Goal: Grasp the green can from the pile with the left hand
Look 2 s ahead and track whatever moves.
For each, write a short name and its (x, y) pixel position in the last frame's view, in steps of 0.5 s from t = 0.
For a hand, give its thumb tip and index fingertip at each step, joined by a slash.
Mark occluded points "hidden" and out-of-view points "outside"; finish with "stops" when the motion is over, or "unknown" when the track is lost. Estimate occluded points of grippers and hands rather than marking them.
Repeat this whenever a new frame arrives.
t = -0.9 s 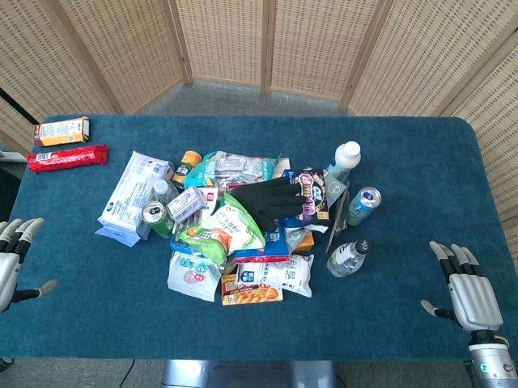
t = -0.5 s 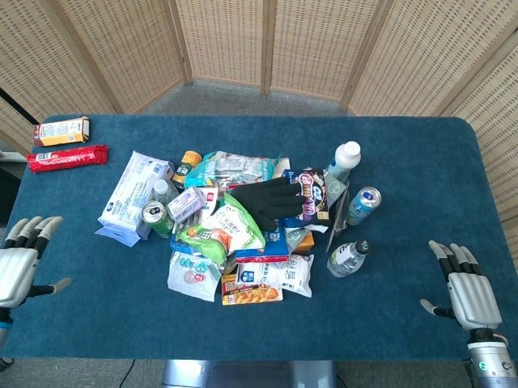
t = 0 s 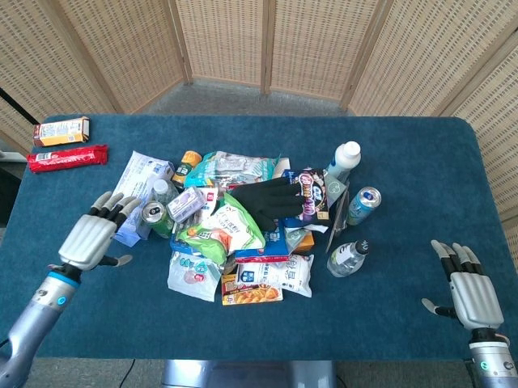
left robot hand: (131, 257)/(140, 200) (151, 252)/(163, 197) (160, 245)/(163, 206) (165, 238)/(161, 208) (164, 233)/(158, 203)

